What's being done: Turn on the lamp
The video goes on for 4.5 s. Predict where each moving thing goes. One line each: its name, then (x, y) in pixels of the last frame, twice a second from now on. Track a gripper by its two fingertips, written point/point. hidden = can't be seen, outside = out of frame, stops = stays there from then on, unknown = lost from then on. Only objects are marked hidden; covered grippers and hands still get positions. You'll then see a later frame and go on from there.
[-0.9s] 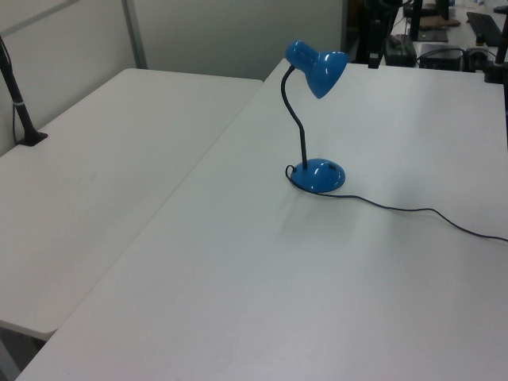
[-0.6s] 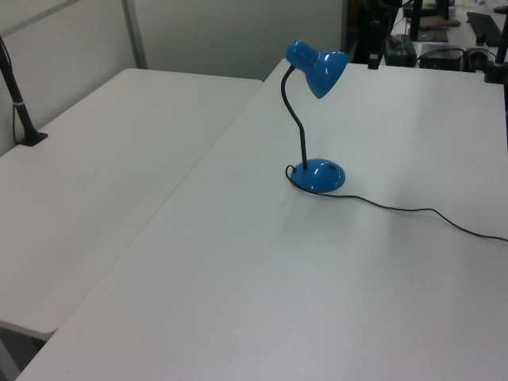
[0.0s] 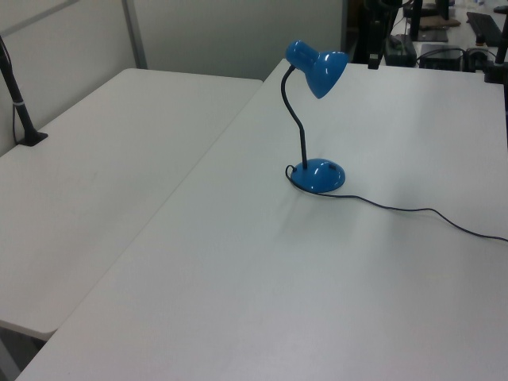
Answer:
gripper: (380, 53)/(374, 69) (390, 55)/(399, 68) (396, 77)/(409, 89) (377, 129)/(378, 130) (350, 149)/(350, 149) (333, 161)/(333, 161) (330, 164)/(330, 164) (328, 166)/(328, 166) (363, 162)/(363, 162) (400, 101)/(401, 110)

